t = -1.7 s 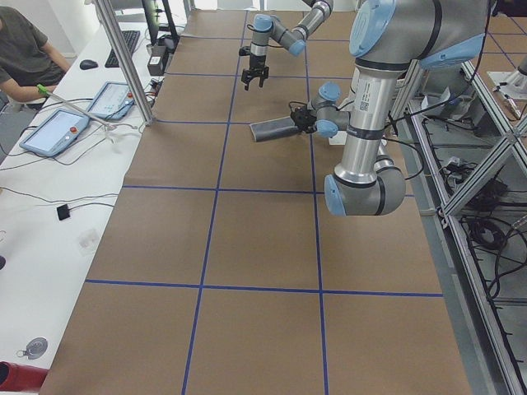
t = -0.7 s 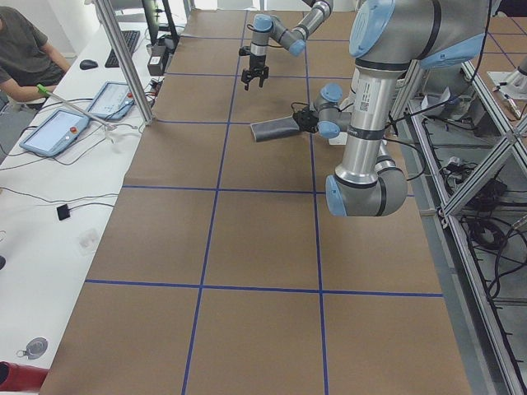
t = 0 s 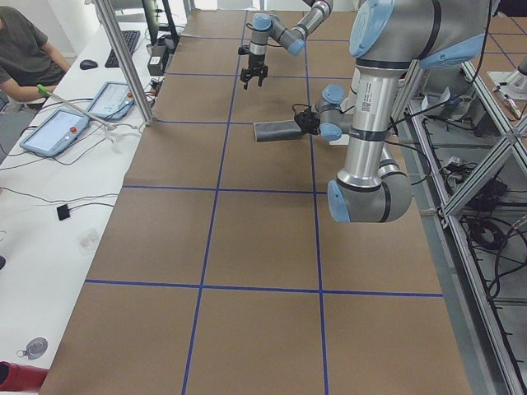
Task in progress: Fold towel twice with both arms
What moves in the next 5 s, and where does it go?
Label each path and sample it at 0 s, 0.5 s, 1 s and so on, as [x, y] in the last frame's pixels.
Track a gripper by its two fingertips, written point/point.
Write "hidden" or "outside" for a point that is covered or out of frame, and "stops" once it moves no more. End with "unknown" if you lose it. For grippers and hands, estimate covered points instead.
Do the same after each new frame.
grey towel: [278, 131] [276, 131] [274, 131] [272, 131] [267, 129] [262, 127] [257, 126] [251, 127] [246, 127] [243, 127] [241, 126]
robot's left gripper: [303, 131]/[303, 131] [305, 133]/[305, 133] [299, 128]/[298, 128] [285, 125]/[285, 124] [272, 120]/[271, 120] [261, 117]/[261, 117] [253, 111]/[253, 111] [244, 114]/[244, 114] [238, 114]/[238, 114] [233, 116]/[233, 116] [227, 116]/[225, 114]

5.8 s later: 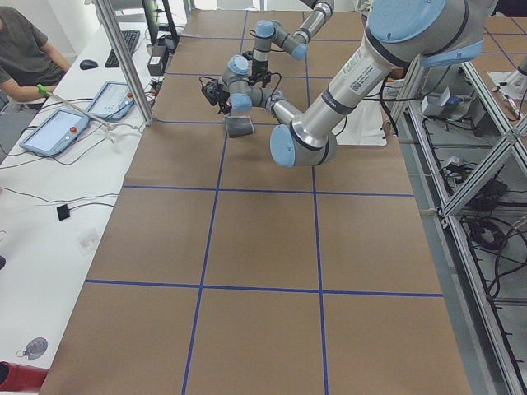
robot's left gripper: [218, 113]/[207, 97] [220, 114]/[208, 99] [224, 123]/[212, 107] stops
robot's right gripper: [250, 96]/[263, 92] [245, 105]/[258, 102] [244, 114]/[257, 112] [243, 118]/[255, 116] [244, 119]/[254, 117] [245, 119]/[253, 118] [249, 119]/[249, 119] [246, 116]/[246, 116] [241, 112]/[241, 112] [237, 109]/[237, 109] [234, 110]/[235, 110]

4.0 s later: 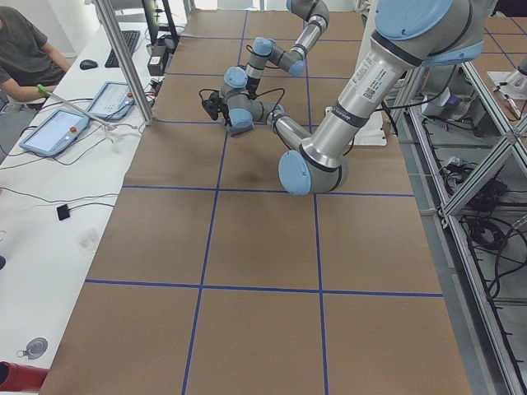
robot's right gripper: [241, 112]/[241, 112] [237, 109]/[237, 109] [234, 110]/[235, 110] [234, 110]/[235, 110] [230, 110]/[239, 109] [225, 102]/[236, 102] [224, 91]/[237, 90] stops

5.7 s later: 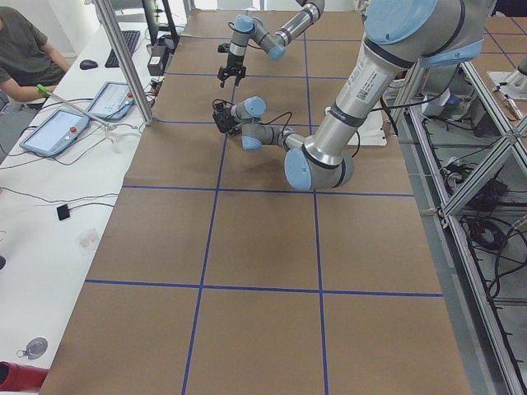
robot's left gripper: [224, 129]/[215, 112] [218, 122]/[210, 104] [216, 118]/[207, 101] [214, 122]/[206, 105] [197, 122]/[188, 104] [175, 143]/[169, 123] [167, 206]/[175, 184] [179, 240]/[192, 218] [209, 247]/[219, 223] [218, 251]/[227, 227] [226, 262]/[232, 235]
robot's right gripper: [223, 88]/[236, 86] [222, 86]/[236, 85] [222, 83]/[235, 81] [222, 82]/[235, 81] [219, 78]/[233, 76] [215, 61]/[226, 58] [223, 43]/[228, 37] [236, 32]/[236, 24] [242, 24]/[242, 17] [245, 22]/[244, 15] [247, 22]/[246, 15]

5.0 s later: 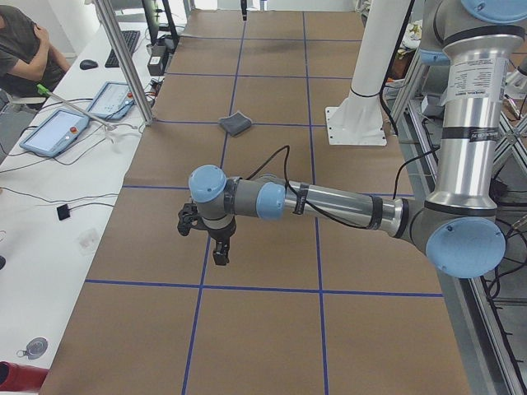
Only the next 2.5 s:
robot's left gripper: [225, 261]/[231, 234] [235, 274]/[238, 246] [232, 274]/[236, 246] [225, 269]/[231, 241] [223, 272]/[230, 244] [223, 280]/[229, 252]

